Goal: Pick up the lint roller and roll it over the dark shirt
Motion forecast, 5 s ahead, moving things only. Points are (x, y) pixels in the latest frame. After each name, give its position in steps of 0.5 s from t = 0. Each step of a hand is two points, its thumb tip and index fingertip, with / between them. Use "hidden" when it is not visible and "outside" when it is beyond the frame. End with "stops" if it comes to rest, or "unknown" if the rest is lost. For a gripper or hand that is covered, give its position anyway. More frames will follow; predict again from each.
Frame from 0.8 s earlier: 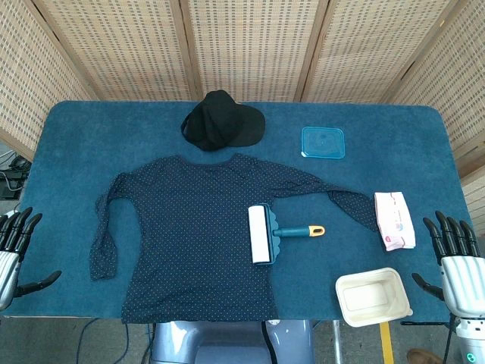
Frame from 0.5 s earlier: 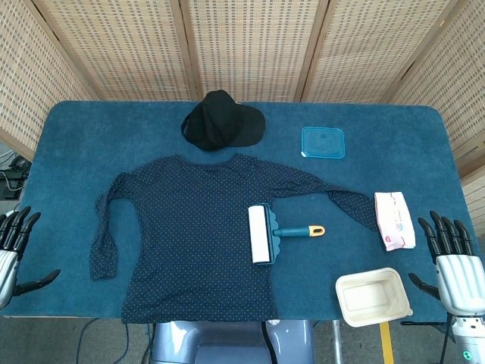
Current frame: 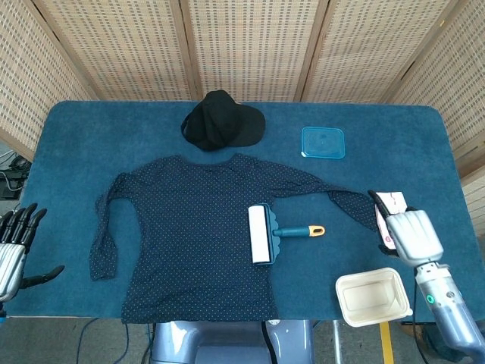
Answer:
teal lint roller: (277, 234) (277, 234) (277, 234) (277, 234) (277, 233) (271, 227) (252, 227) (228, 243) (243, 236) (260, 225) (248, 235)
left robot hand: (64, 267)/(46, 209) (65, 264)/(48, 207) (65, 263)/(48, 206) (61, 261)/(41, 204) (59, 260)/(37, 202) (59, 259)/(38, 202) (60, 258)/(40, 201) stops
right robot hand: (380, 246)/(369, 191) (334, 235)/(324, 200) (313, 242)/(304, 211) (298, 240)/(292, 216) (288, 238)/(284, 219) (281, 230)/(276, 215) (260, 226)/(255, 212) (234, 242)/(228, 230) (250, 235)/(243, 222) (268, 224)/(260, 211) (255, 233)/(247, 221)

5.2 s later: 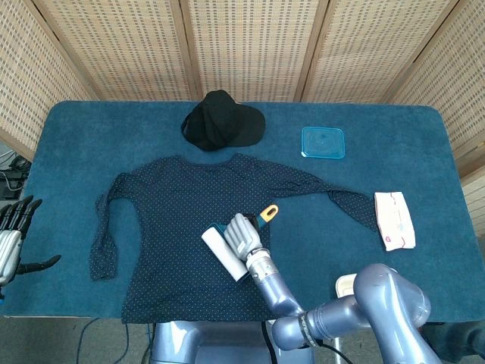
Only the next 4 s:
teal lint roller: (235, 245) (227, 249) (264, 229) (265, 227) (231, 249) (236, 243) (274, 226) (278, 227) (278, 227)
right robot hand: (242, 243)/(233, 231) (234, 248)/(225, 236) (270, 228)/(262, 216) (271, 227)/(263, 214) (237, 248)/(229, 235) (243, 241)/(235, 229) (278, 224)/(269, 201) (310, 225)/(297, 182) (352, 227)/(339, 177)

